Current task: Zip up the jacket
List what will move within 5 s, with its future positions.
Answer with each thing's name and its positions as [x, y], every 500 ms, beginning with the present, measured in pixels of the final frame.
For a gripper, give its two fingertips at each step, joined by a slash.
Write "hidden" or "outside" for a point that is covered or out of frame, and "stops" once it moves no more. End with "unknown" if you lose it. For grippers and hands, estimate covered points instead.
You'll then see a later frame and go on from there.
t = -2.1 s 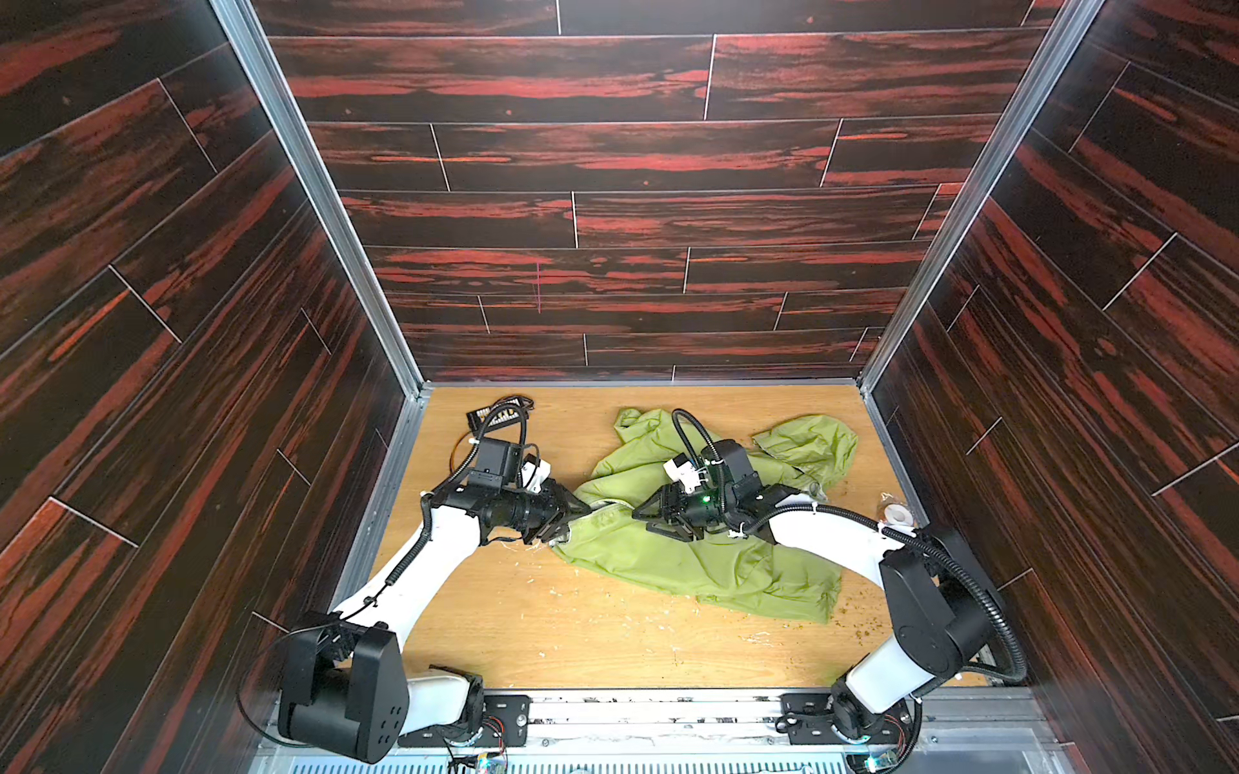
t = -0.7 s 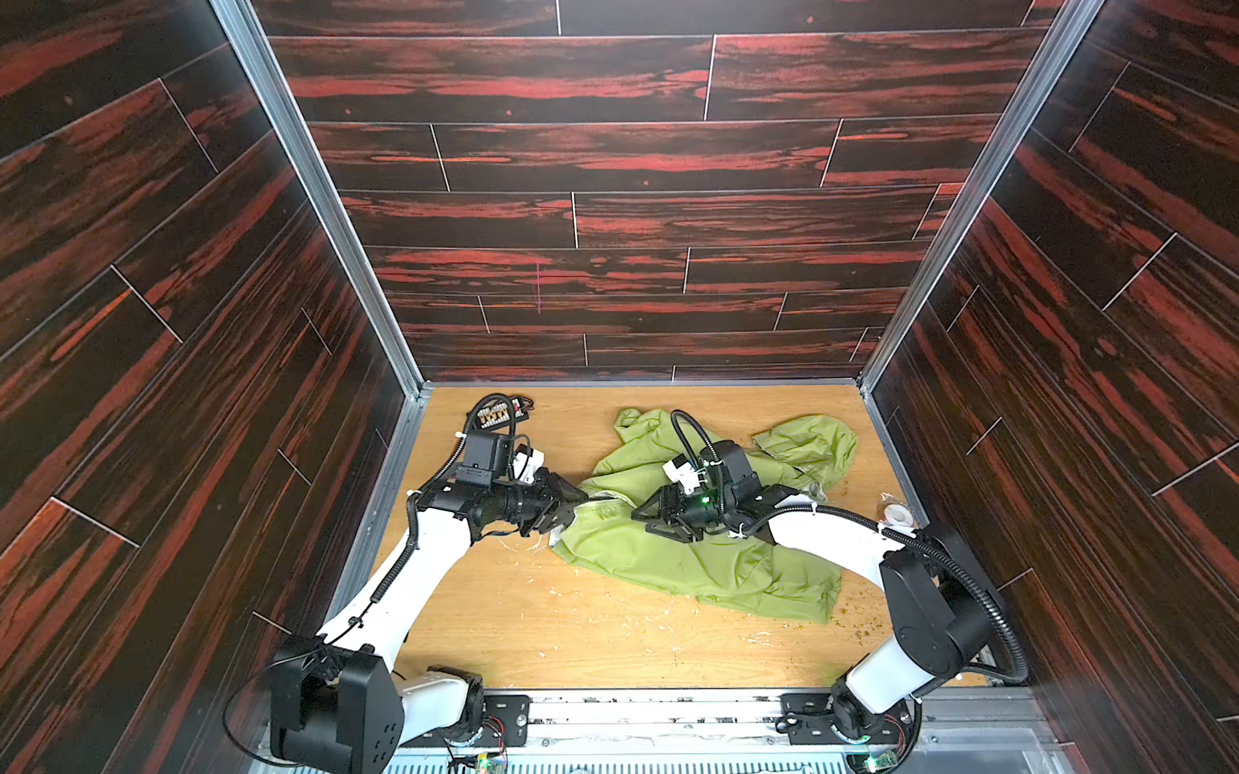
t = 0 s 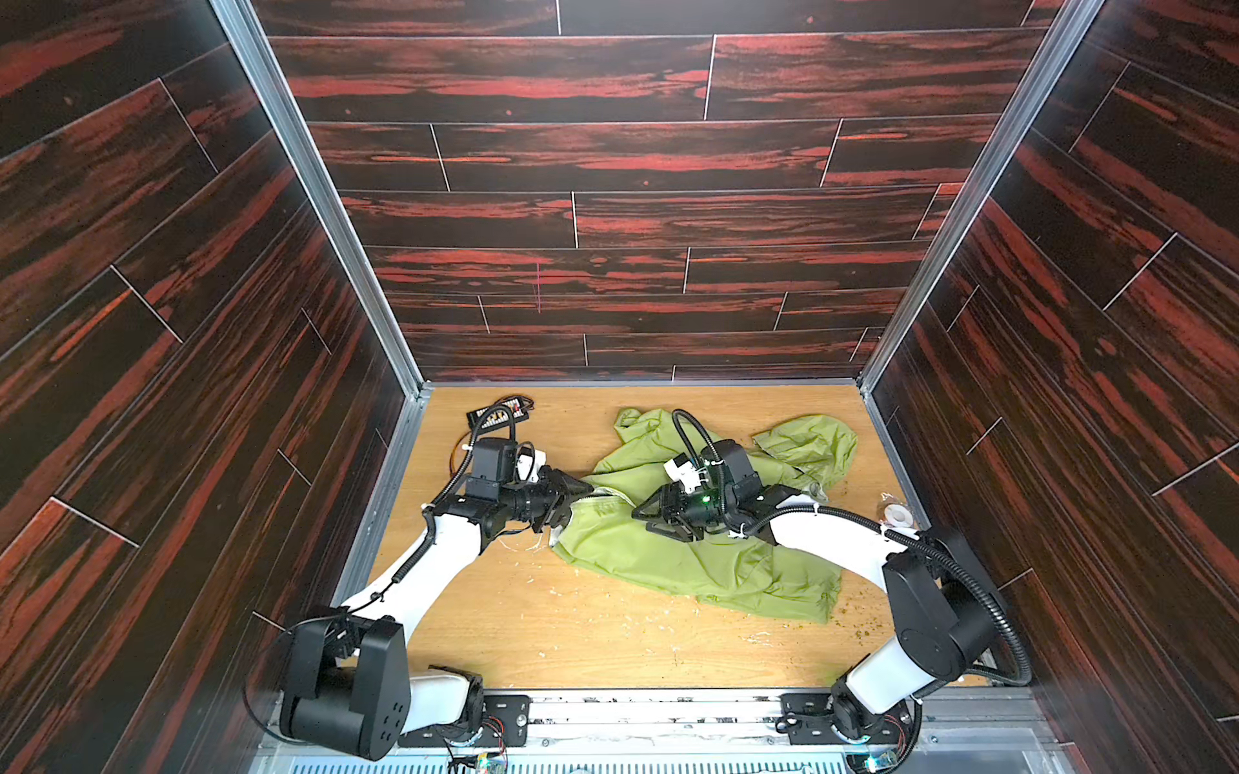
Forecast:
robot's left gripper: [585, 502]/[592, 489] [593, 490]/[595, 484] [599, 481]/[600, 477] [606, 464]/[606, 463] [608, 461]/[608, 459] [612, 459]/[612, 458] [612, 462]/[613, 451] stops
robot's right gripper: [633, 515]/[646, 527] [633, 514]/[646, 526] [632, 510]/[645, 521] [632, 467]/[636, 474] [622, 448]/[625, 456] [616, 455]/[619, 461] [614, 449]/[616, 455] [615, 450]/[617, 457] [623, 463]/[626, 470] [618, 448]/[621, 456] [616, 452]/[619, 461]

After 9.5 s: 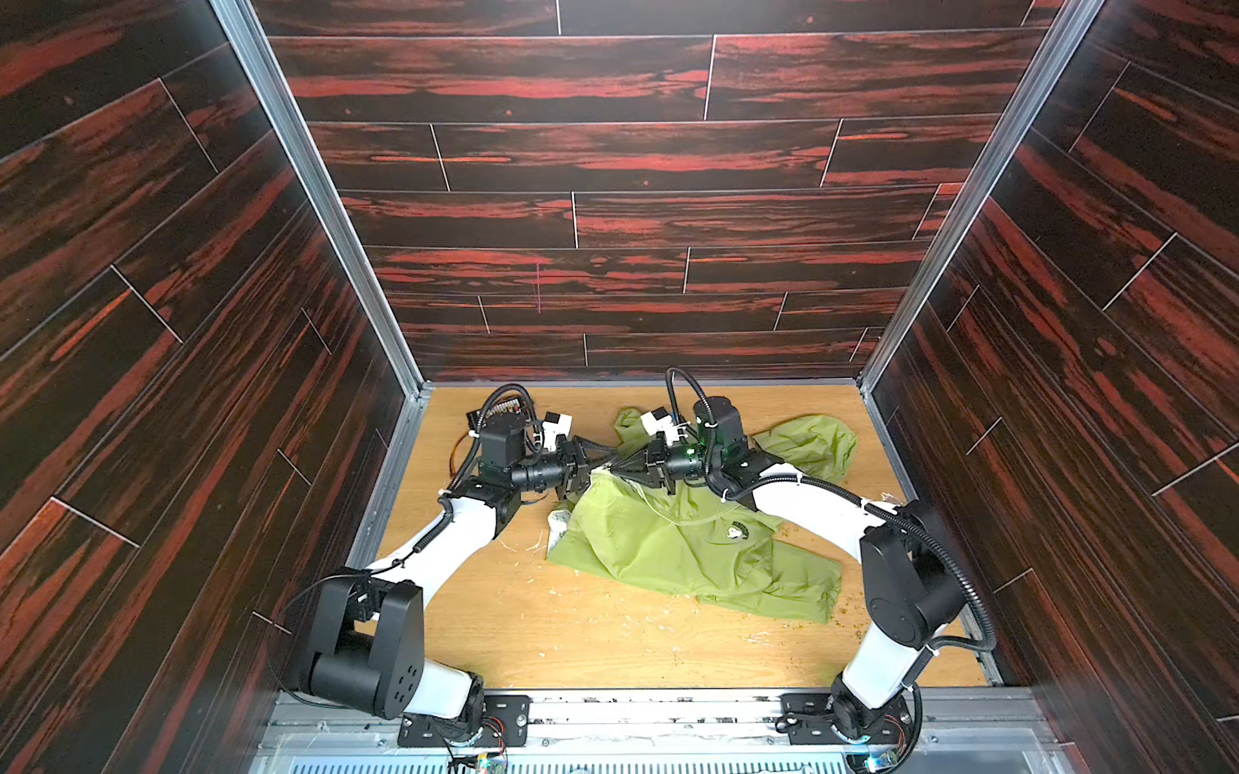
robot's left gripper: [614, 468]/[619, 454] [612, 475]/[617, 461] [609, 482]/[615, 469] [609, 486]/[610, 484] [604, 480]/[604, 480] [600, 477]/[607, 461] stops

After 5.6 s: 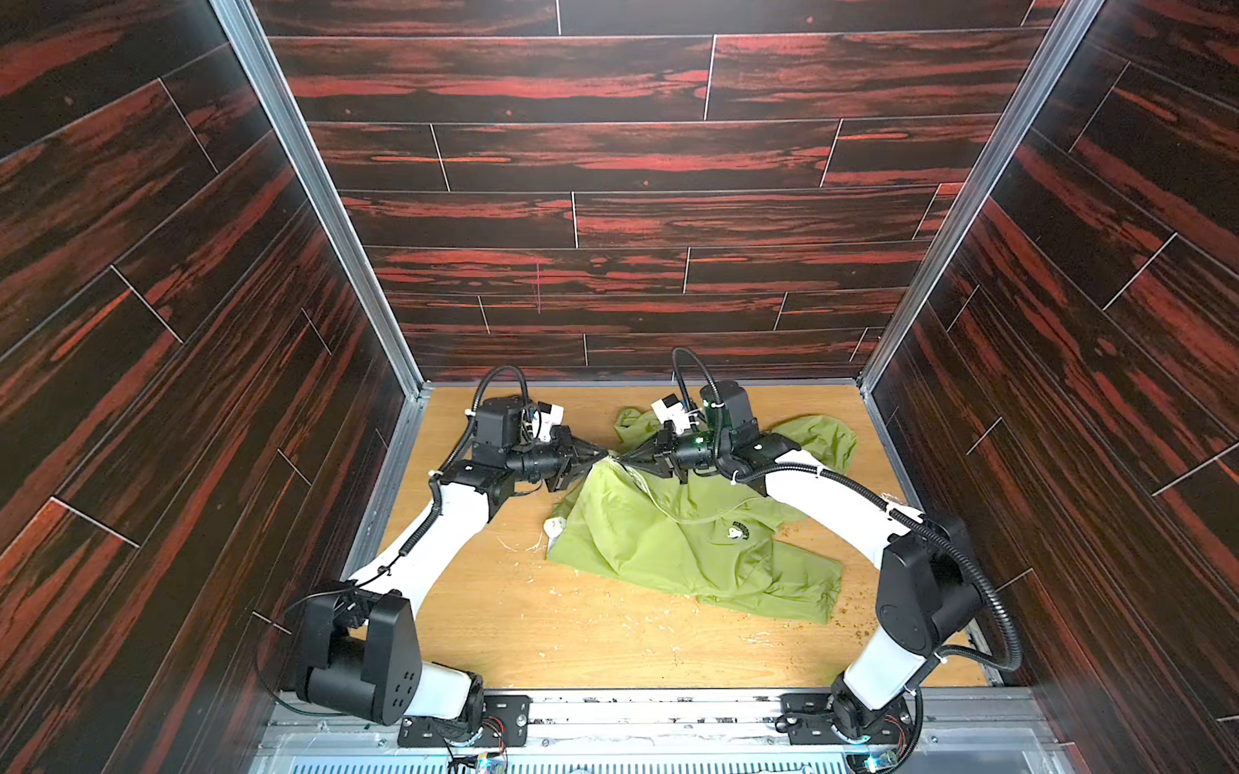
robot's left gripper: [606, 454]/[607, 453] [595, 451]/[596, 450] [583, 458]/[584, 457] [569, 459]/[570, 458] [558, 459]/[559, 458] [550, 461]/[551, 460] [546, 465]/[547, 464] [540, 467]/[541, 466] [536, 468]/[537, 467] stops
robot's right gripper: [622, 459]/[623, 460] [632, 453]/[633, 453] [646, 453]/[646, 453] [653, 451]/[654, 451] [663, 449]/[663, 449] [672, 446]/[673, 447] [685, 450]/[686, 451] [698, 454]/[698, 455] [712, 456]/[712, 456] [729, 460]/[729, 460] [747, 462]/[747, 462]

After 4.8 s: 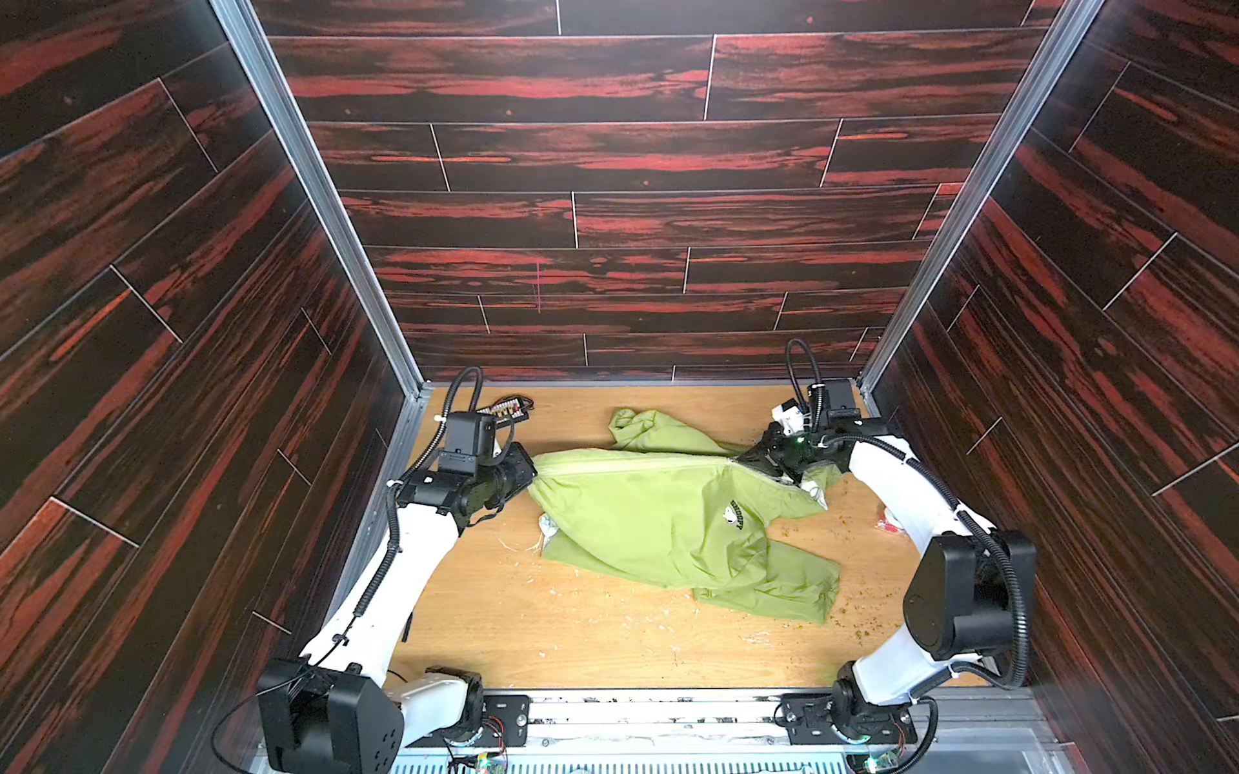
robot's left gripper: [530, 469]/[531, 468] [528, 470]/[529, 469] [527, 471]/[528, 470] [528, 471]/[529, 470] [528, 472]/[529, 471] [525, 474]/[527, 473] [526, 475]/[527, 474] [527, 476]/[528, 475] [496, 473]/[536, 445] [463, 399]/[510, 381] [444, 470]/[494, 454]
robot's right gripper: [741, 459]/[742, 460] [757, 466]/[758, 467] [775, 472]/[775, 472] [797, 475]/[797, 476] [818, 480]/[818, 480] [817, 484]/[818, 485] [816, 483]/[817, 484] [818, 486]/[818, 486] [816, 459]/[834, 482] [881, 386]/[915, 405] [862, 460]/[907, 485]

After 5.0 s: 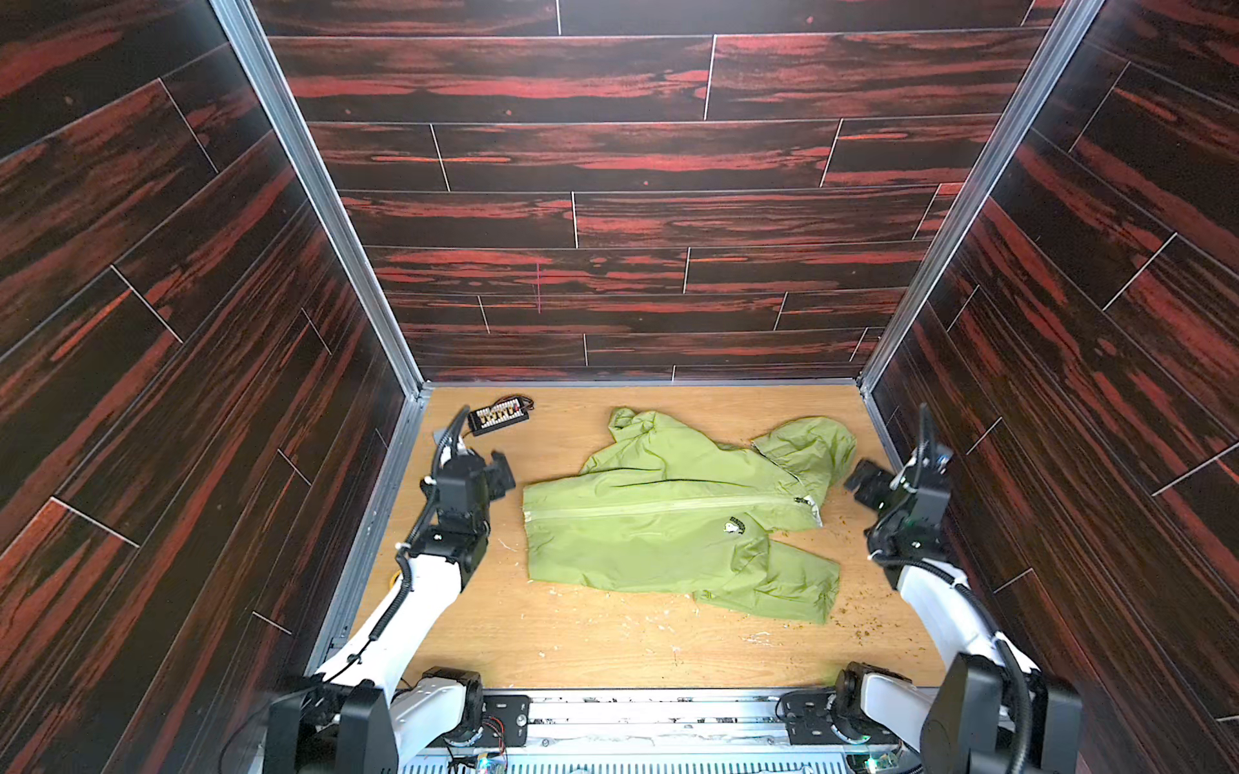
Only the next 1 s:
robot's left gripper: [444, 470]/[494, 454] [452, 498]/[500, 488] [443, 500]/[489, 487]
robot's right gripper: [862, 460]/[907, 485] [825, 482]/[871, 498] [811, 478]/[858, 488]

